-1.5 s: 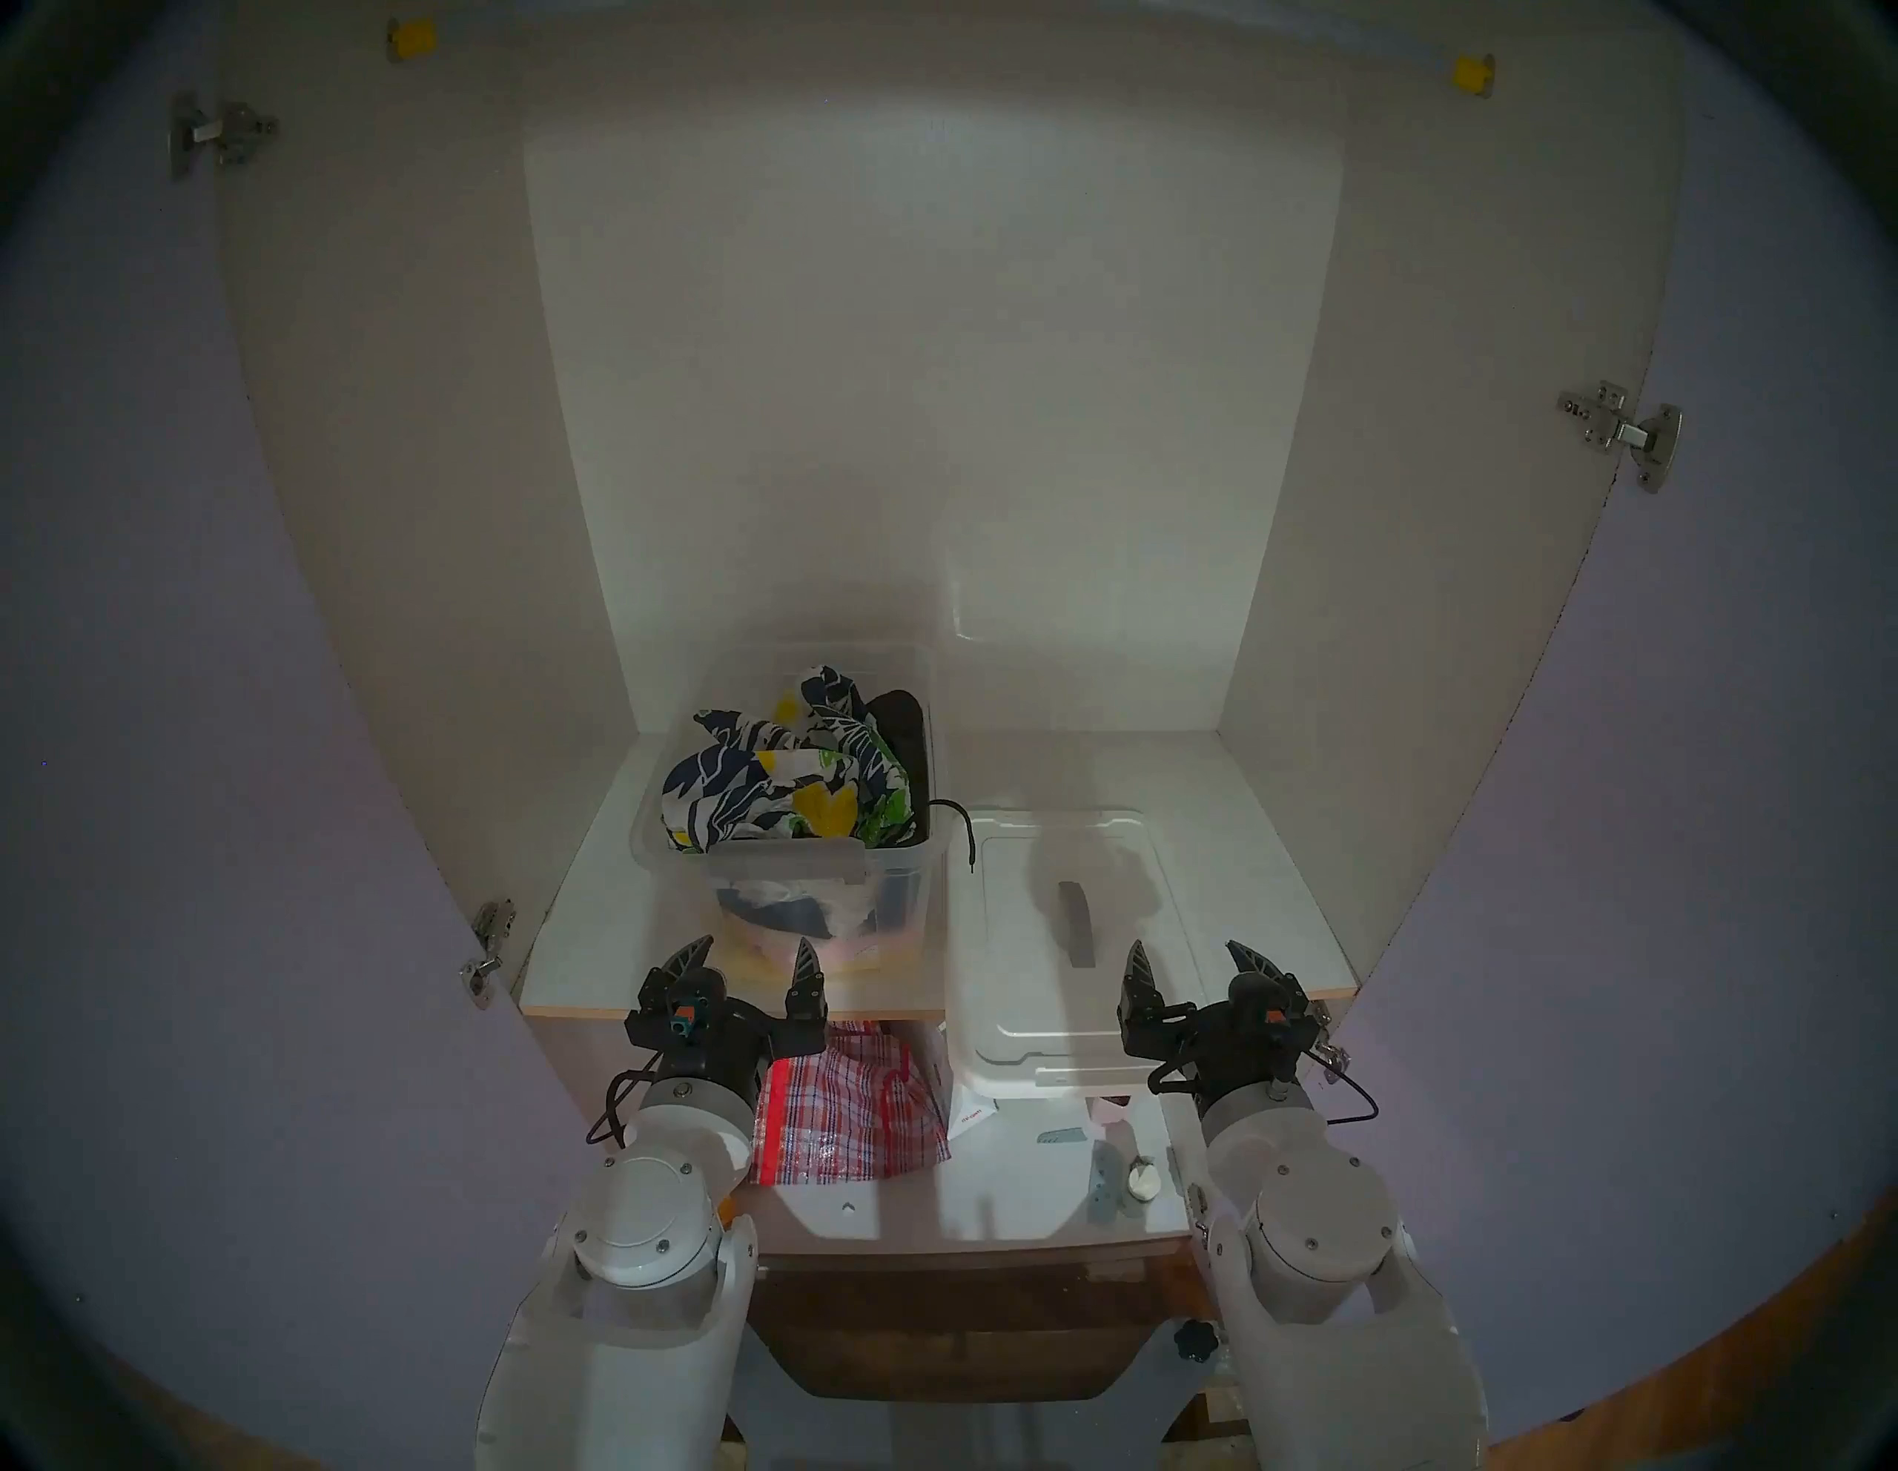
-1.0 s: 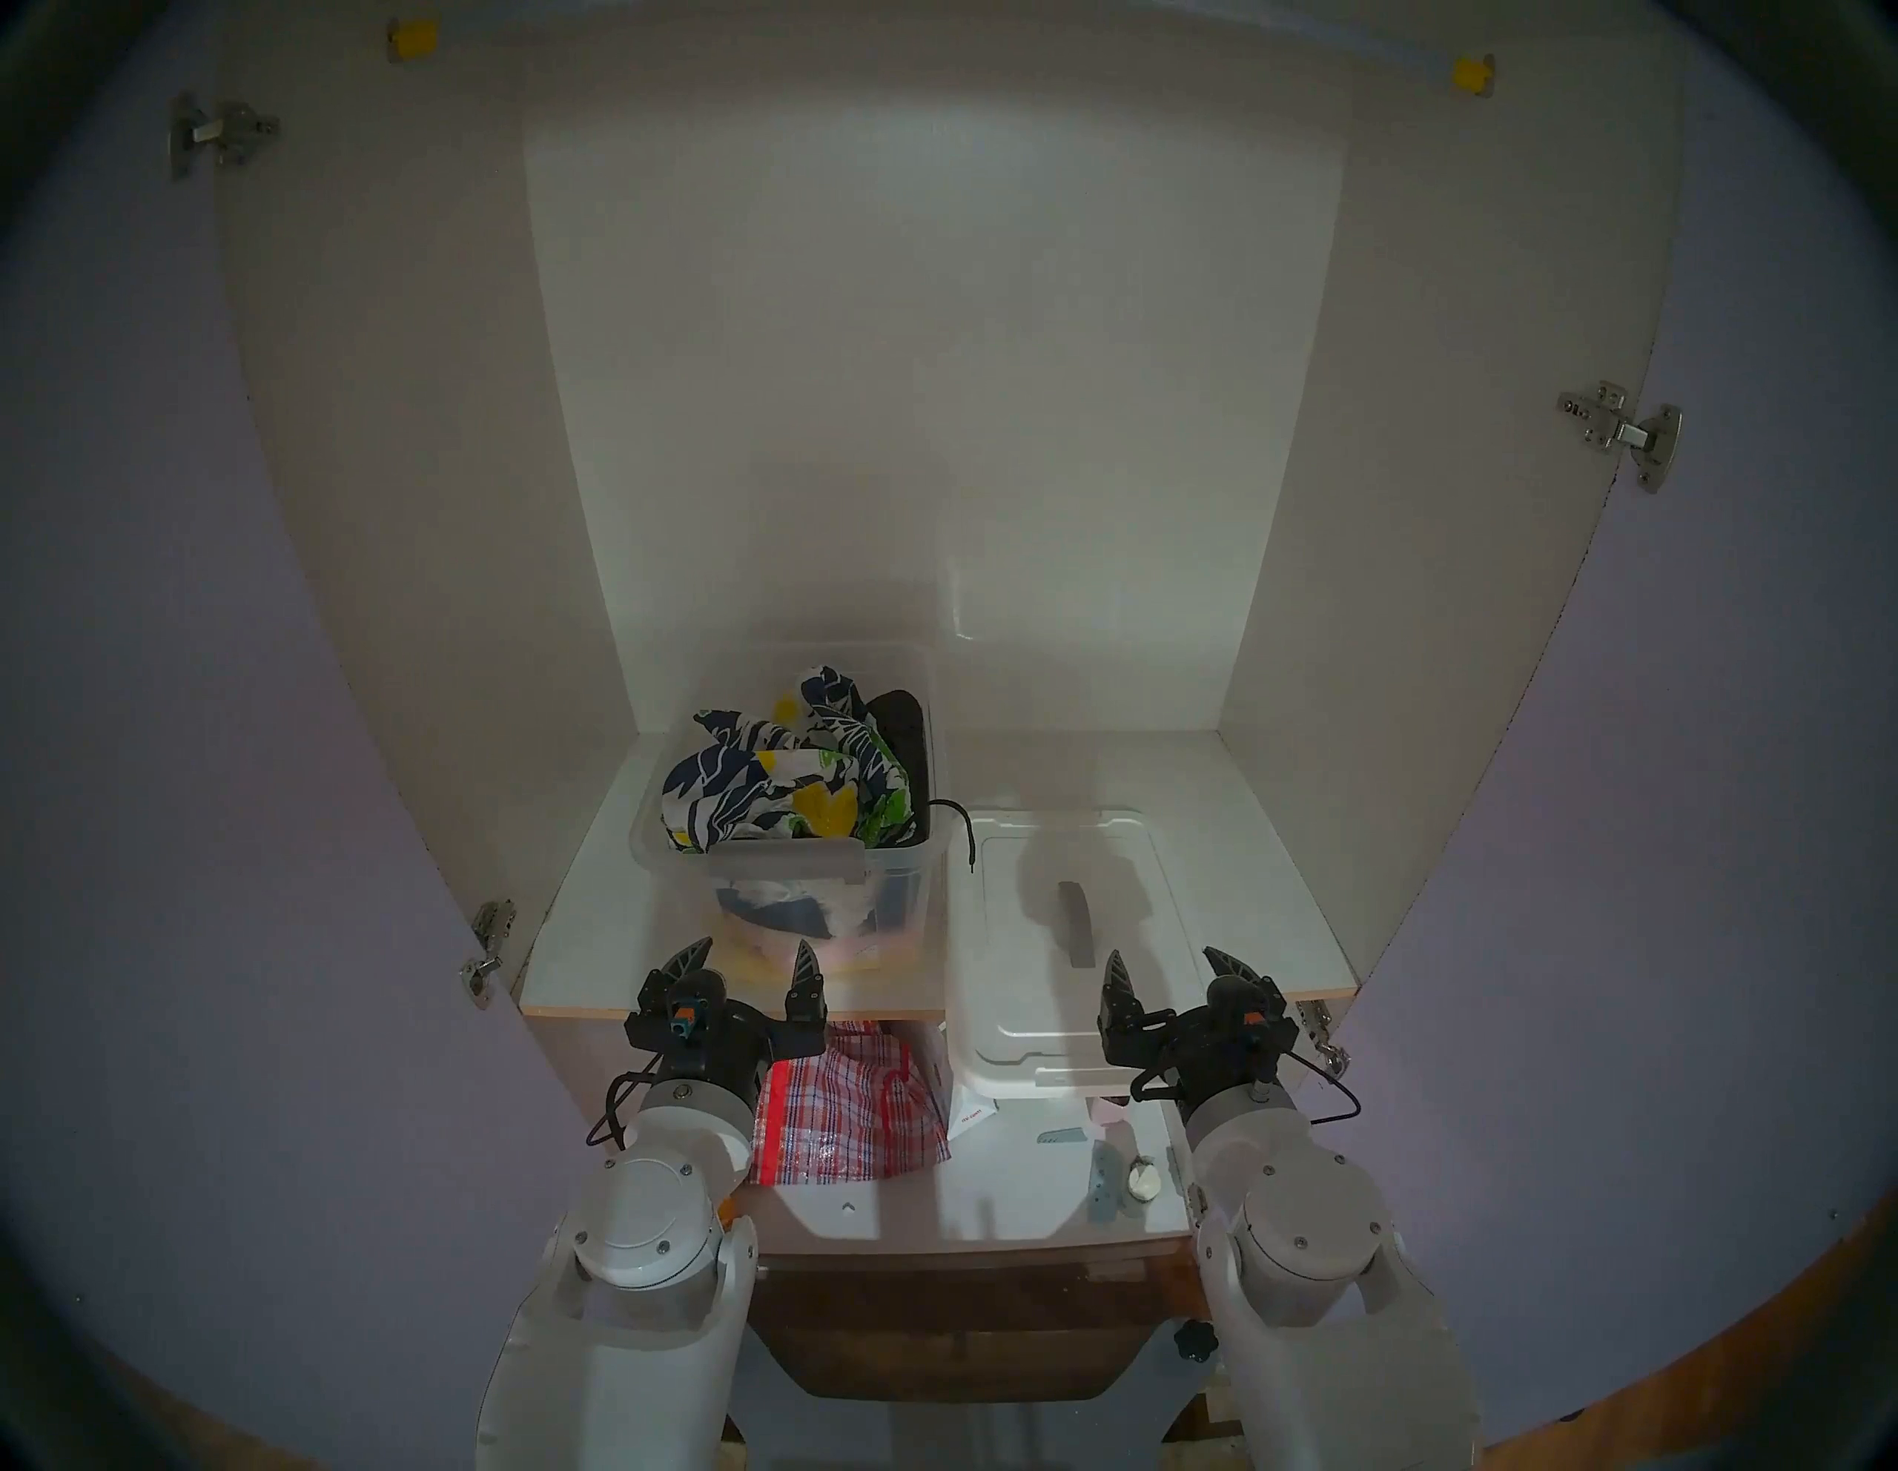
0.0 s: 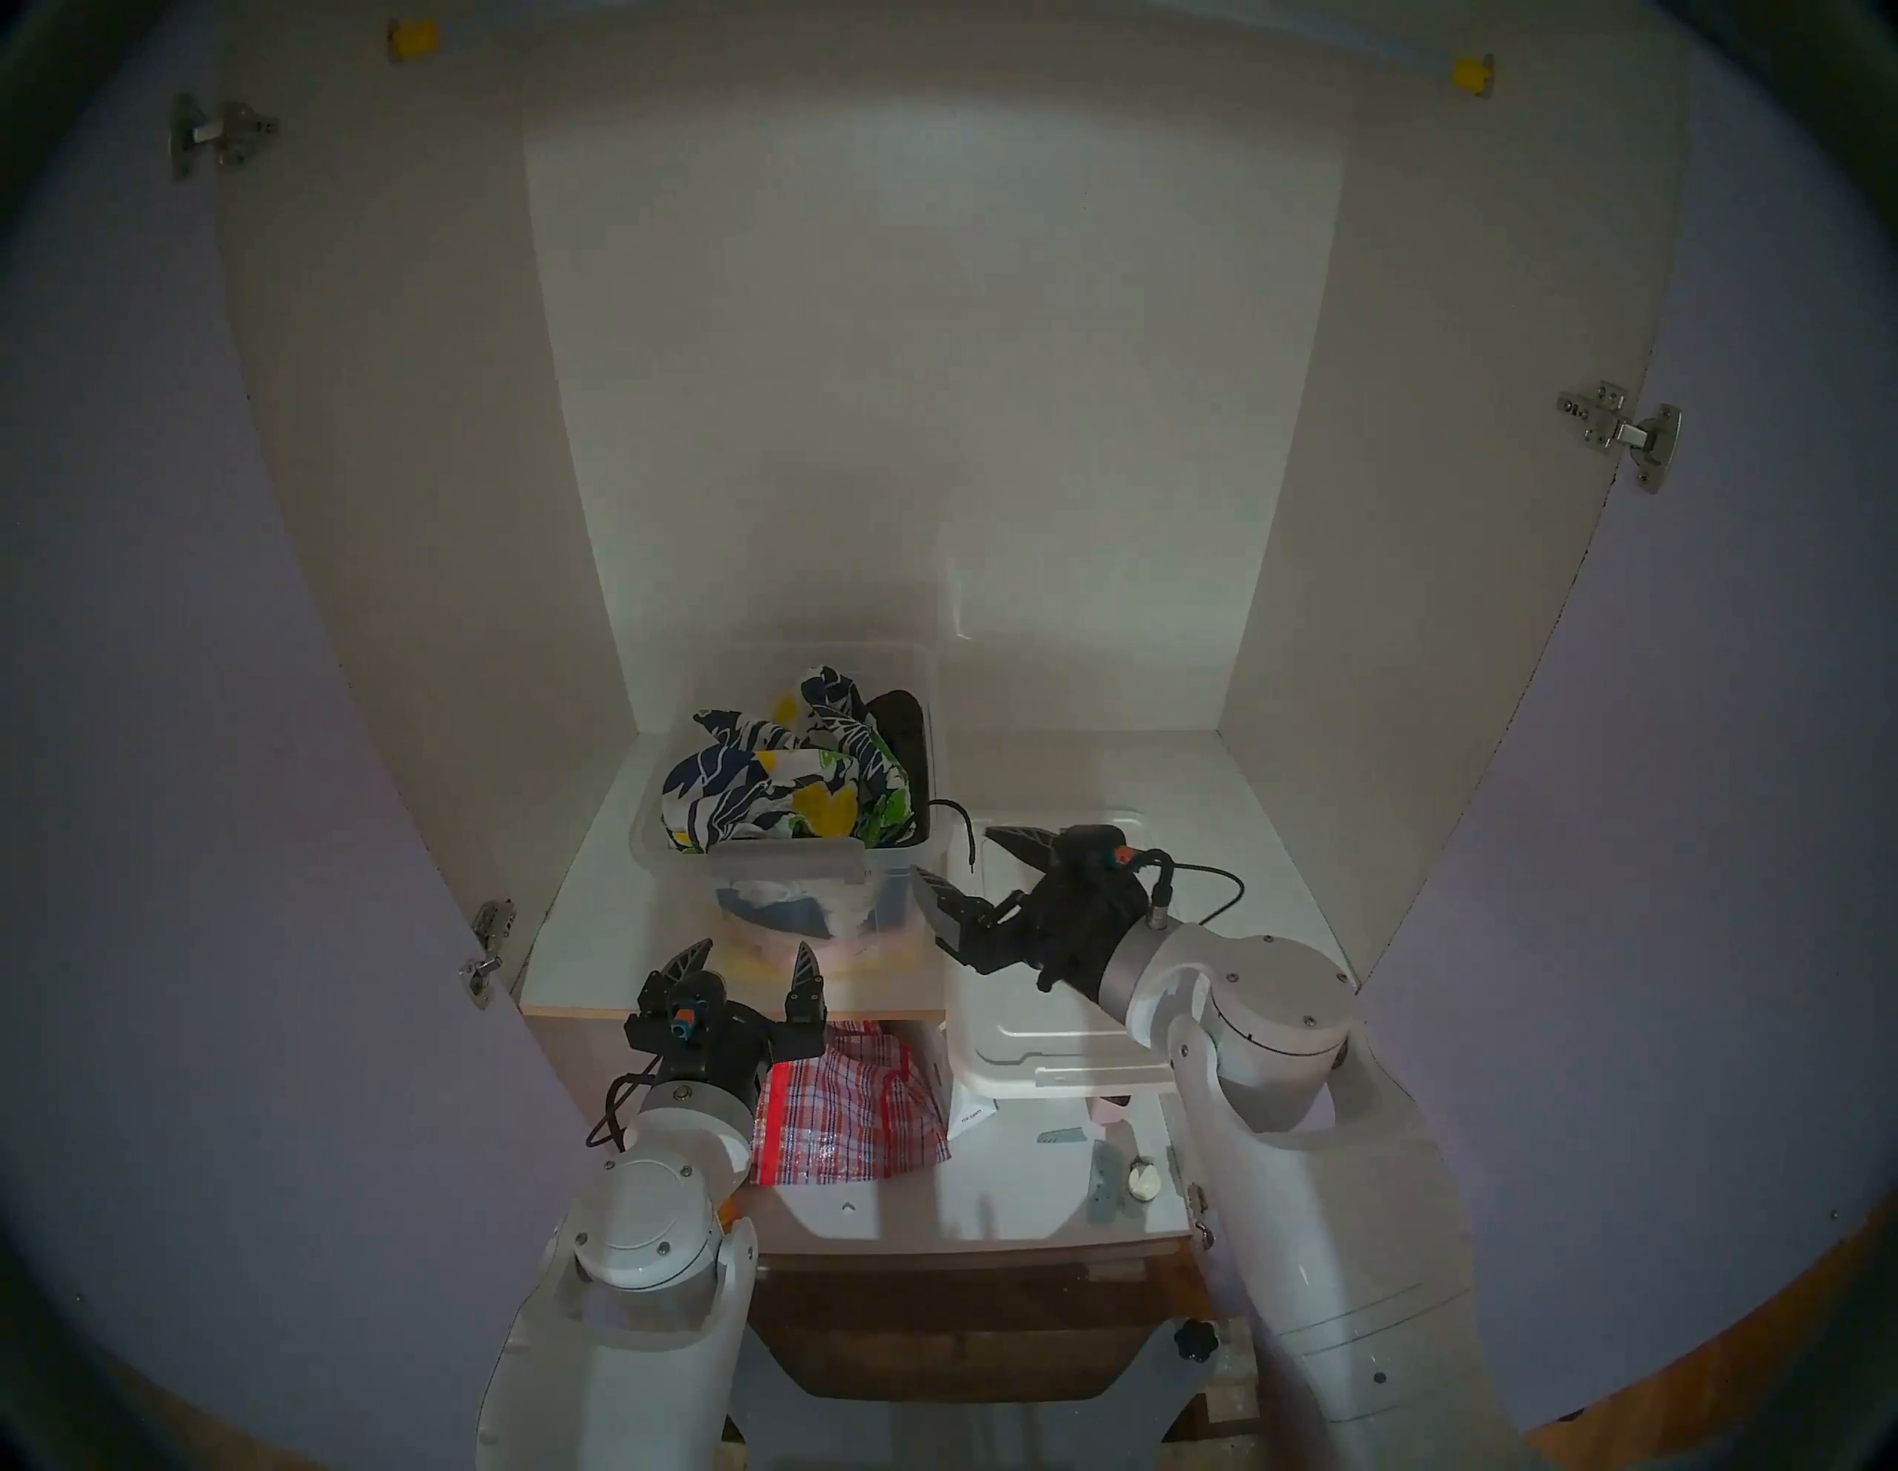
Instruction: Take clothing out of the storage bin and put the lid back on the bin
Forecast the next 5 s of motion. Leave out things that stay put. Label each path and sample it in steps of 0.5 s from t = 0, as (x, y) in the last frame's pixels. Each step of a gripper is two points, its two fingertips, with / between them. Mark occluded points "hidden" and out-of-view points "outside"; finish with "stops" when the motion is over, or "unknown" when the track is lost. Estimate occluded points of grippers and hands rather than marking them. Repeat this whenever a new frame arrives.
leaf-patterned clothing: (789, 774) (789, 774) (789, 774) (785, 766) (801, 721) (861, 676) (982, 664) (1174, 698) (1232, 756) (1237, 785) (1242, 813)
robot's right gripper: (982, 836)/(911, 871) (855, 809)/(776, 855) (776, 815)/(698, 858) (782, 783)/(779, 784) (877, 642)/(874, 642) (1023, 492)/(1020, 490) (1183, 506)/(1181, 505) (1327, 493)/(1324, 490) (1288, 636)/(1286, 634) (1311, 792)/(1264, 744) (1209, 731)/(1140, 728)

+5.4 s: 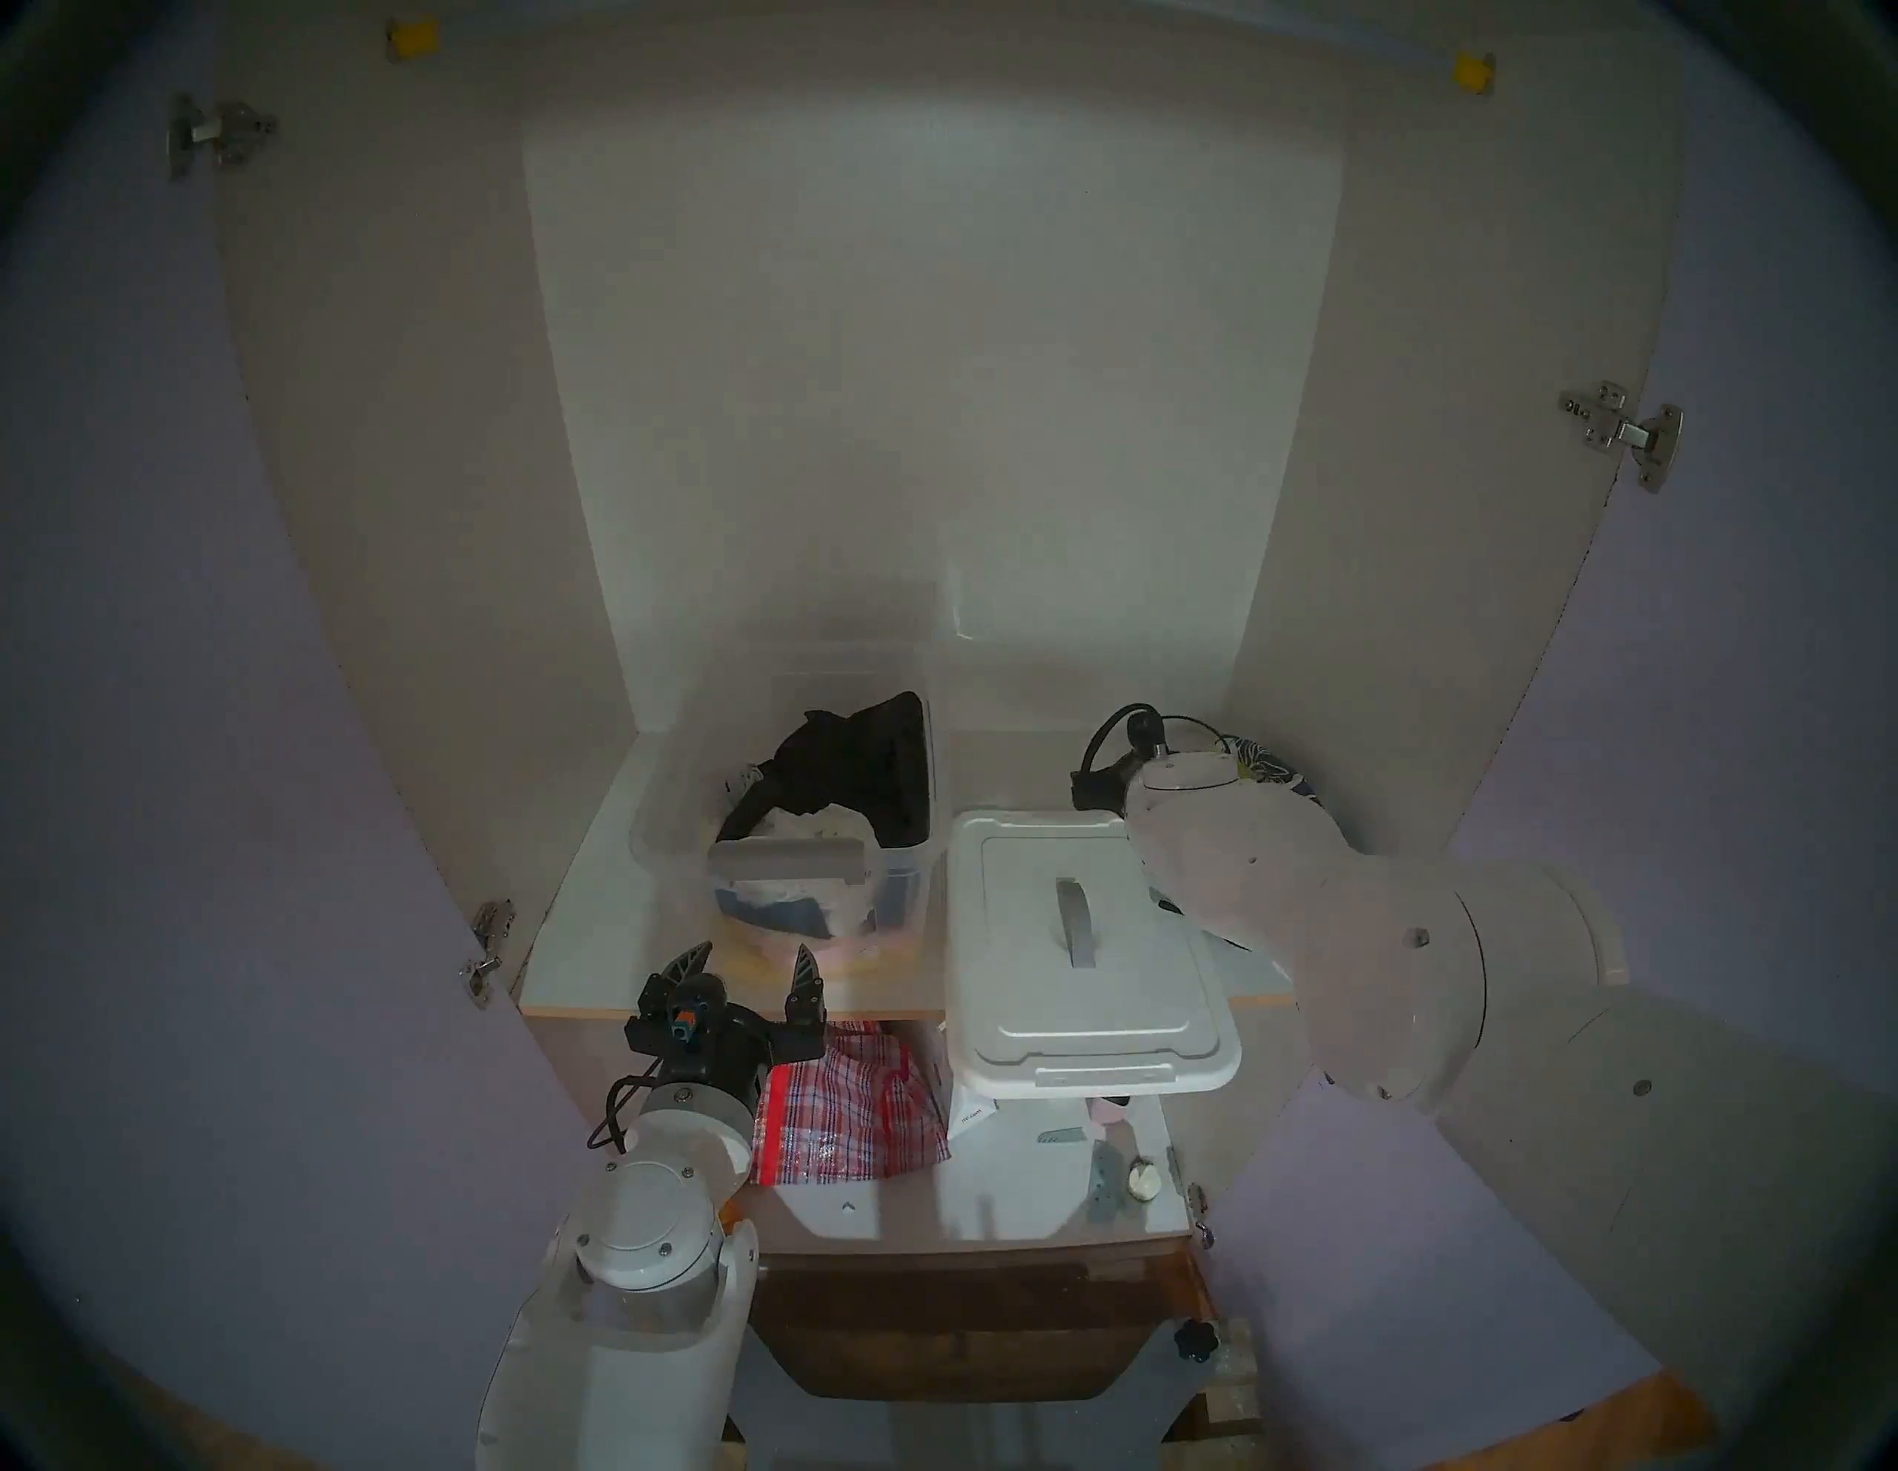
white bin lid with gray handle: (1079, 943) (1078, 943) (1077, 943) (1078, 940) (1085, 925) (1095, 816) (1104, 706) (1081, 646) (1009, 659) (941, 676) (888, 707)
robot's right gripper: (1153, 774)/(1088, 781) (1135, 853)/(1076, 860) (1134, 902)/(1078, 914) (1097, 915)/(1040, 927) (1076, 902)/(1068, 904) (1106, 782)/(1100, 783) (1122, 602)/(1119, 602) (1048, 614)/(1045, 613) (1082, 568)/(1079, 567) (901, 609)/(898, 608) (874, 562)/(871, 561)

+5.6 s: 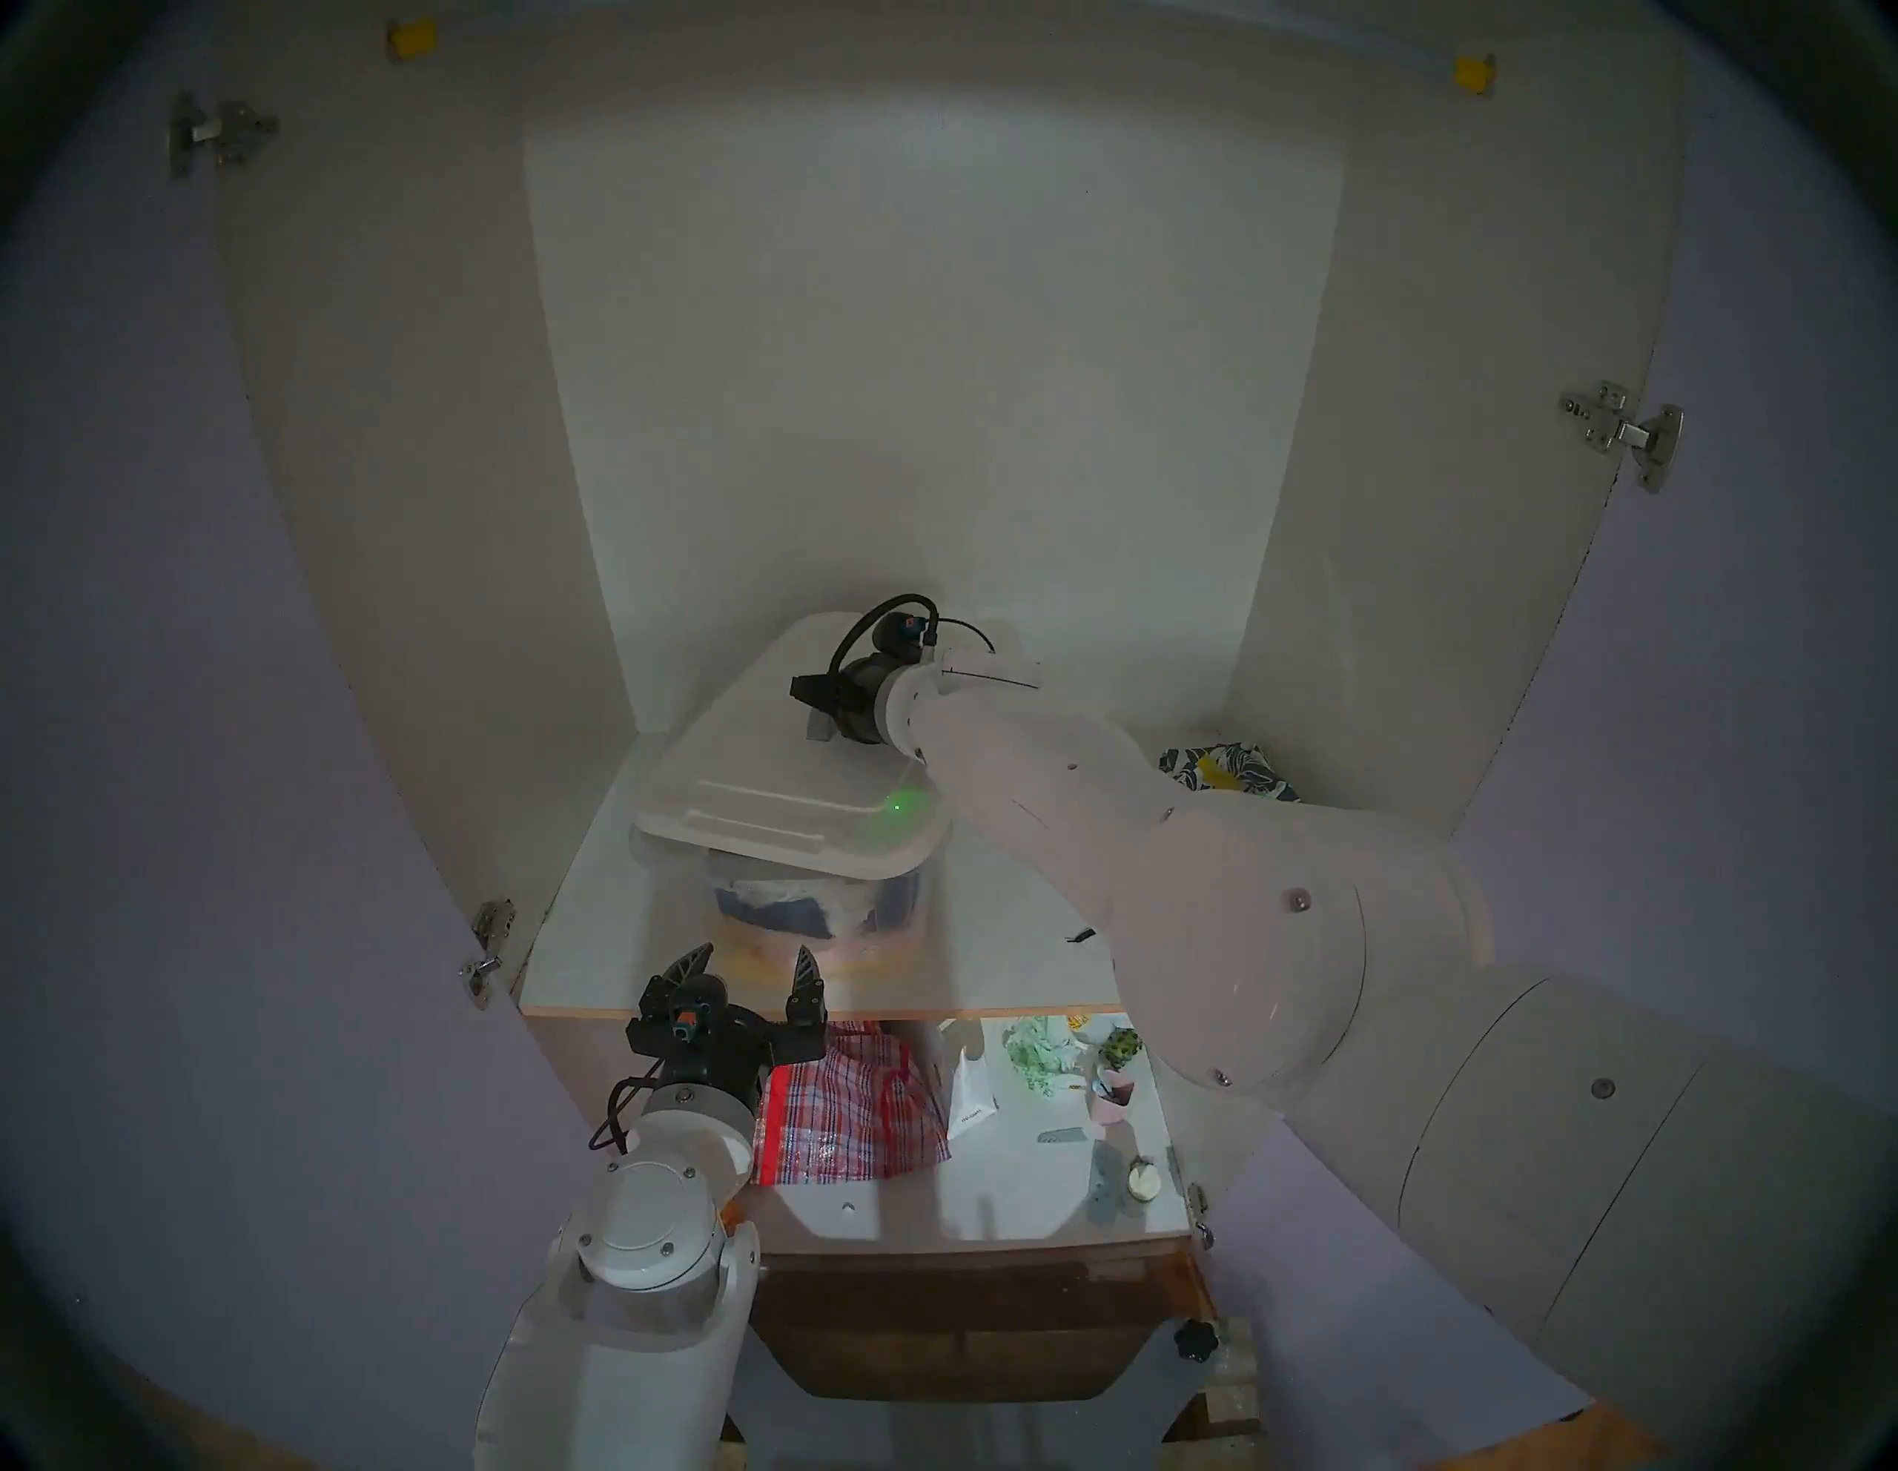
white bin lid with gray handle: (824, 744) (819, 727) (805, 751) (804, 765) (806, 765) (807, 765) (807, 766) (811, 769) (818, 774) (774, 789) (785, 776)
robot's right gripper: (816, 691)/(814, 690) (809, 670)/(807, 669) (802, 701)/(800, 700) (849, 713)/(779, 710) (909, 665)/(835, 661) (905, 671)/(831, 670) (881, 671)/(807, 682) (878, 701)/(805, 711) (823, 708)/(804, 712) (748, 709)/(731, 713) (790, 744)/(774, 746)

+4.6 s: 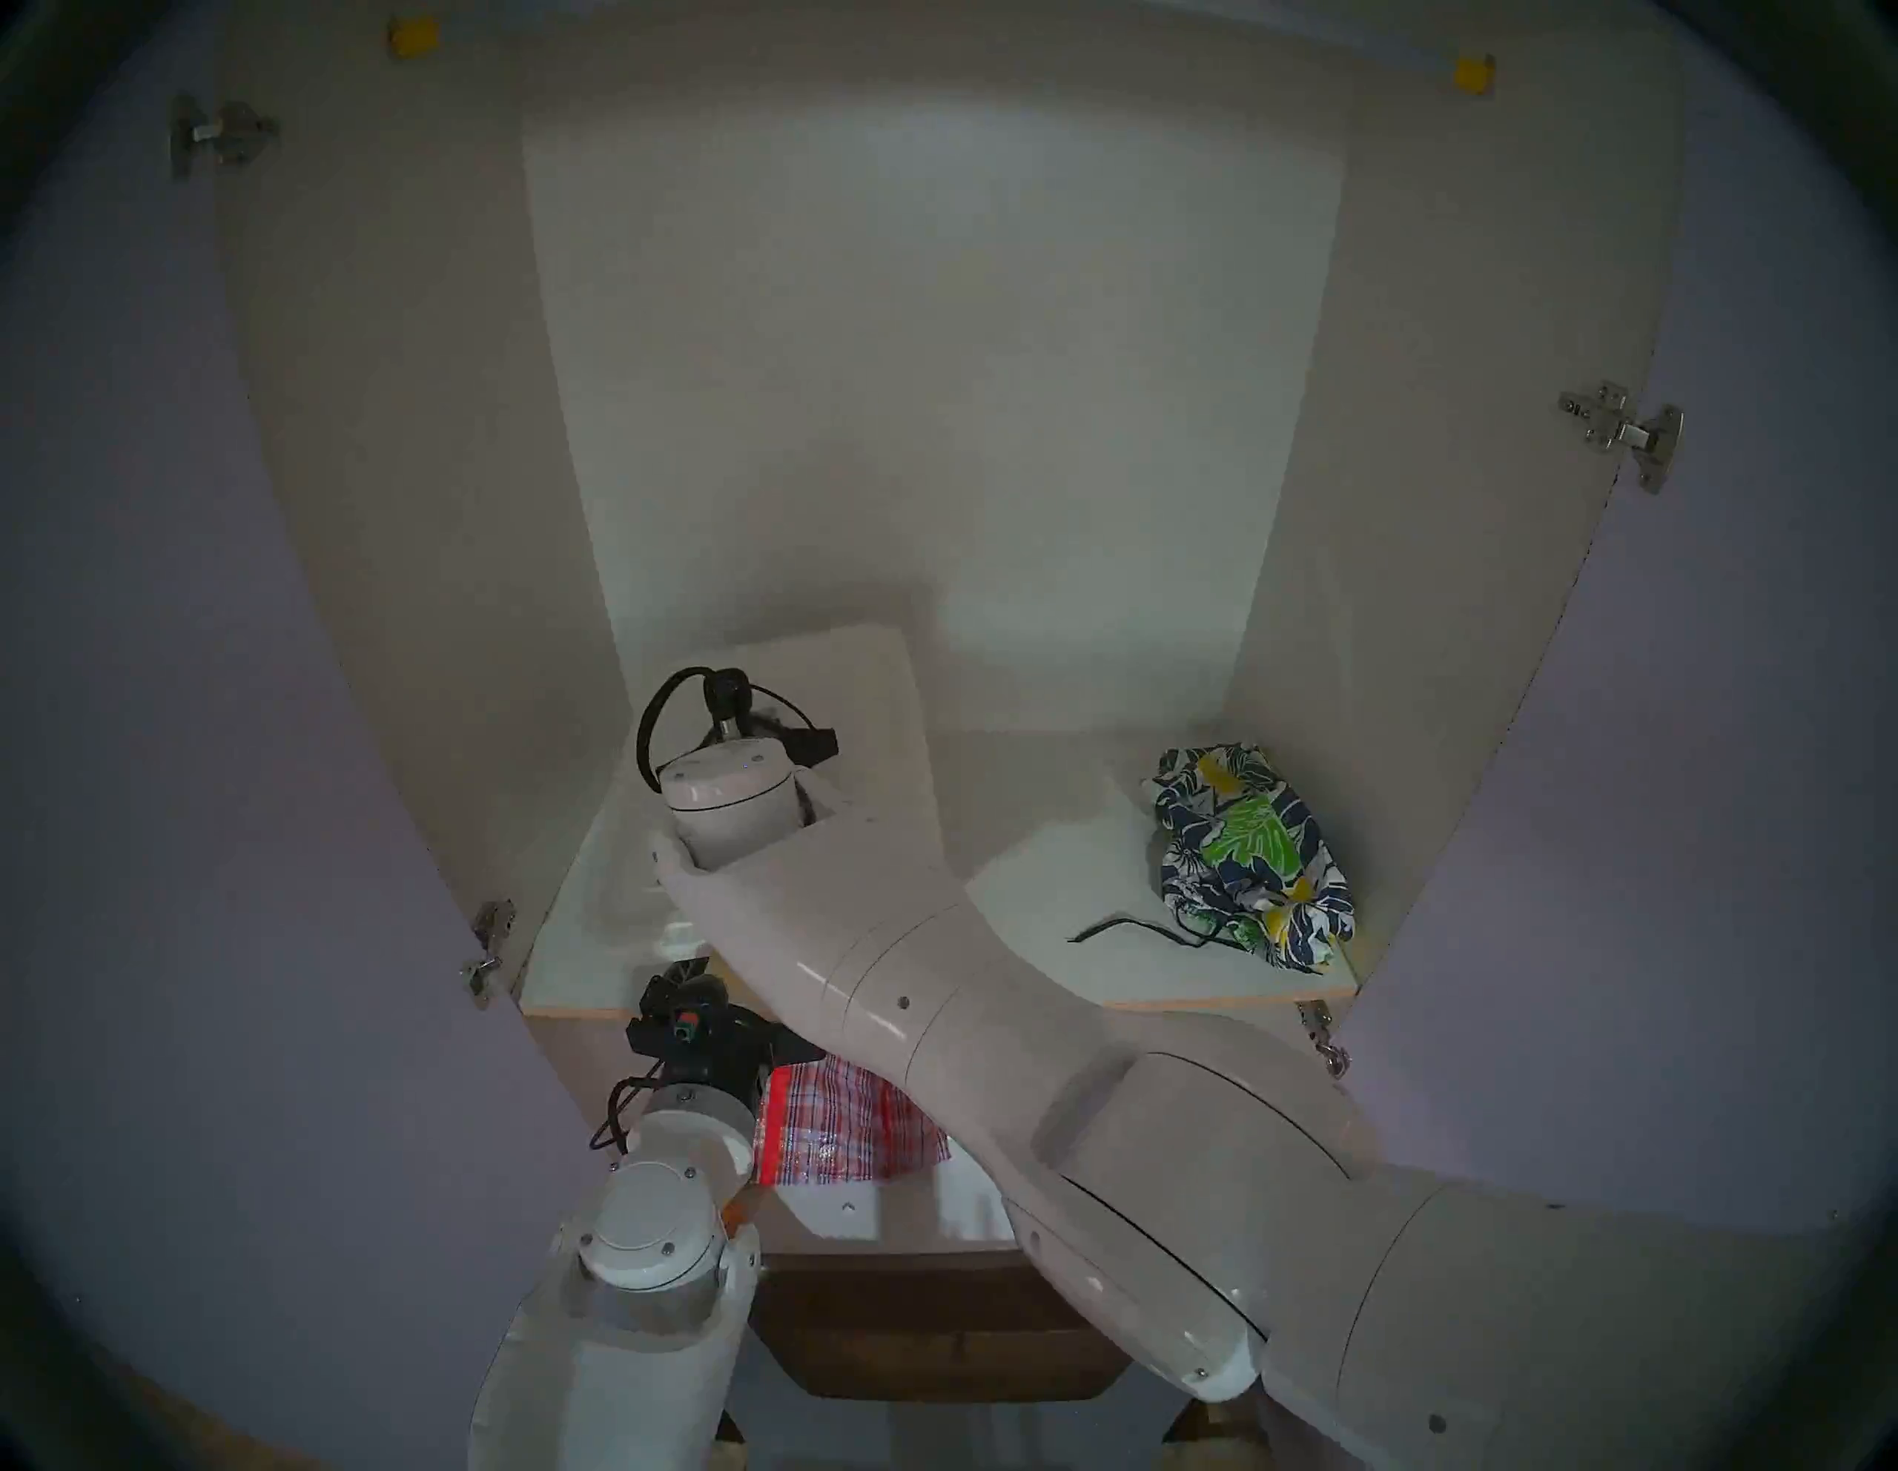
robot's right gripper: (755, 734)/(738, 737) (795, 729)/(780, 731) (779, 731)/(764, 733) (780, 738)/(770, 739) (789, 714)/(779, 714) (776, 715)/(766, 714) (774, 740)/(764, 739) (807, 736)/(729, 732) (809, 694)/(731, 687) (921, 592)/(849, 570) (1005, 609)/(938, 593)

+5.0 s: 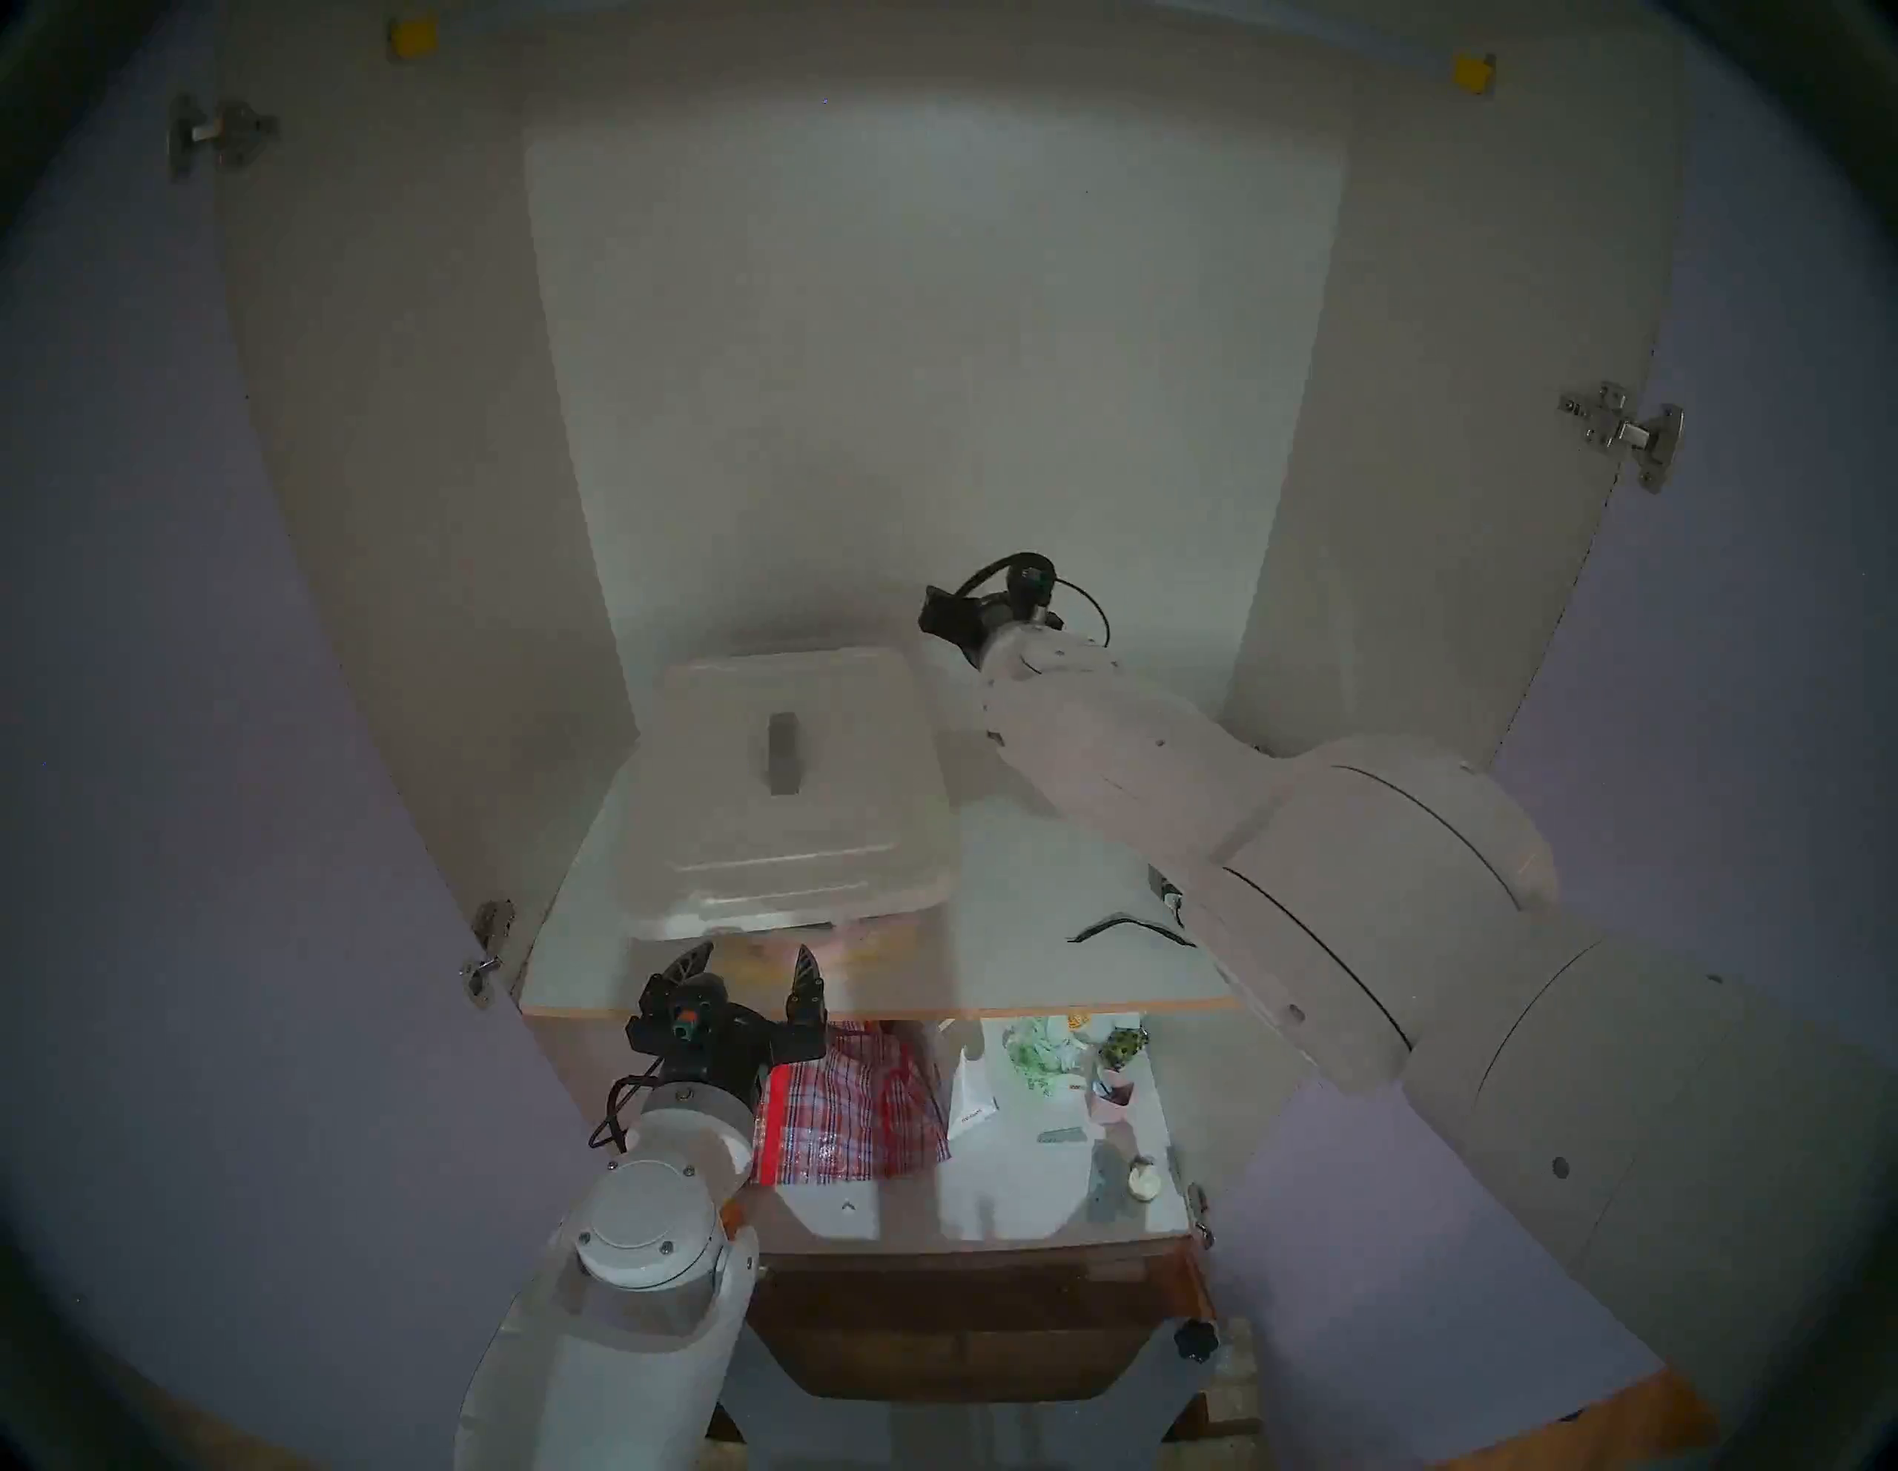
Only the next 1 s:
robot's right gripper: (1005, 609)/(938, 593) (1037, 656)/(973, 646) (1013, 673)/(950, 668)

